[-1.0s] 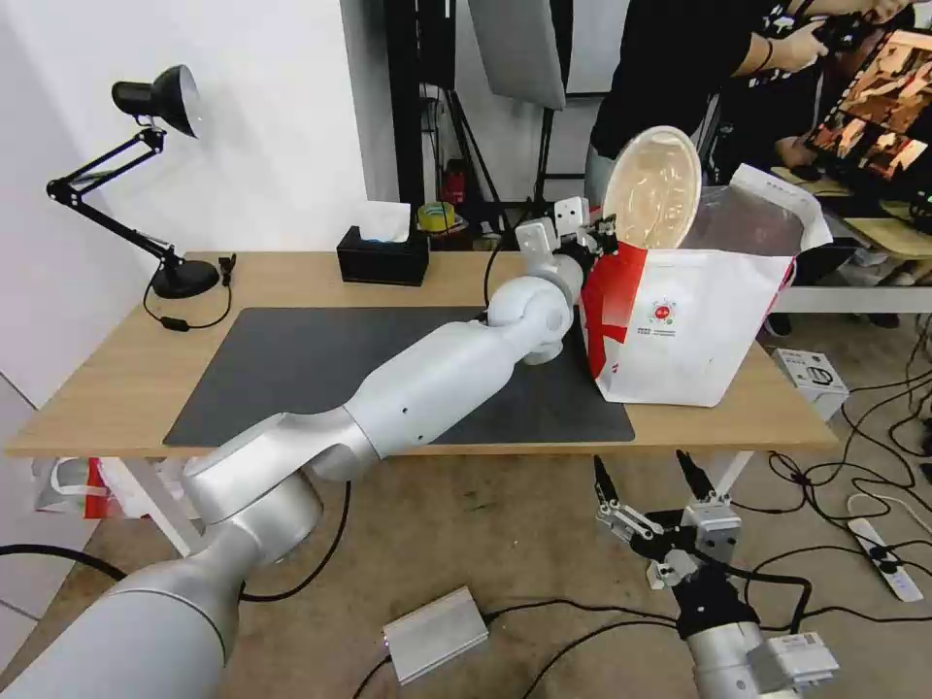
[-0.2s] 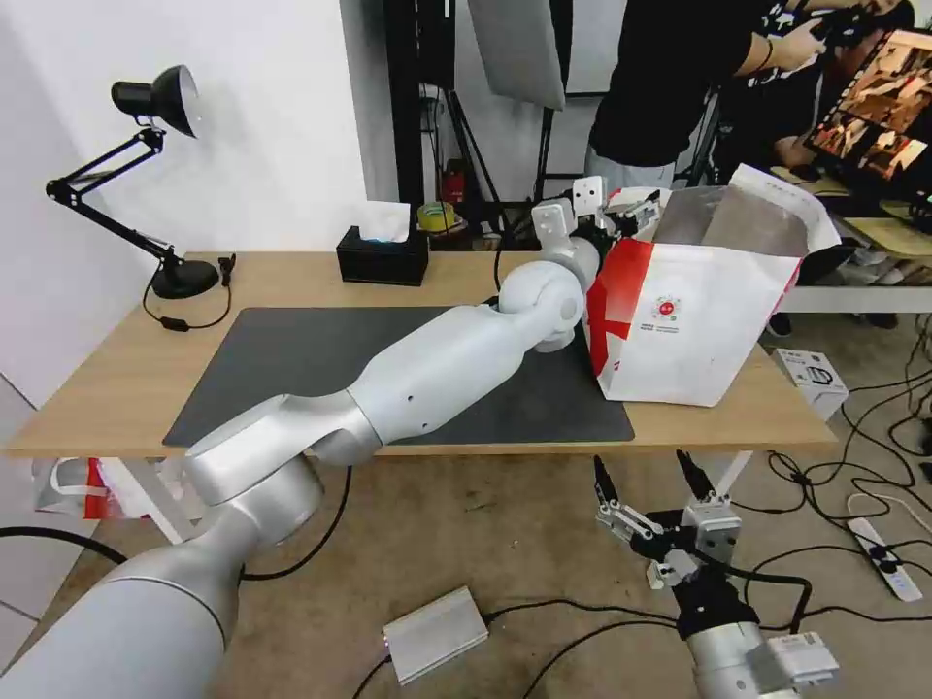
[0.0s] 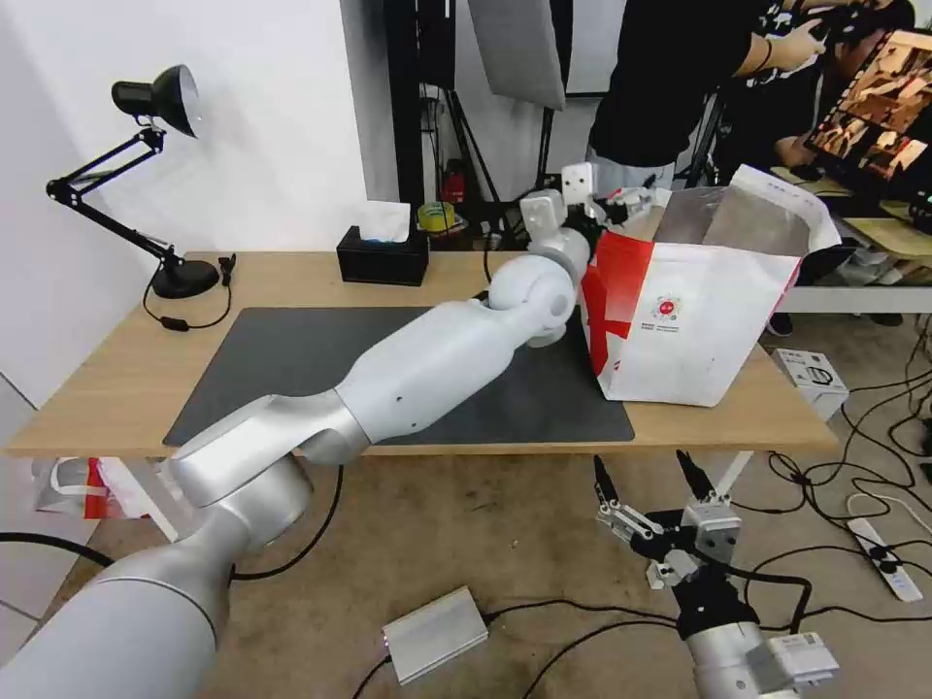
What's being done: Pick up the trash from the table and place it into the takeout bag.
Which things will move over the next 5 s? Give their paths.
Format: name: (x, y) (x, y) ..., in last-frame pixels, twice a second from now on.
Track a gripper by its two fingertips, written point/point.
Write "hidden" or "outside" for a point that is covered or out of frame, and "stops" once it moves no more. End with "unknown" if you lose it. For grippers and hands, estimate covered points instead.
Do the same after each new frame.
robot's left gripper: (585, 182)/(652, 172) (513, 141)/(580, 140) (446, 182)/(511, 187) (382, 246)/(445, 251) (313, 288)/(384, 292) (273, 318)/(351, 322) (252, 381)/(337, 386) (234, 423)/(324, 416) (239, 460)/(325, 449) (264, 485)/(346, 477) unknown

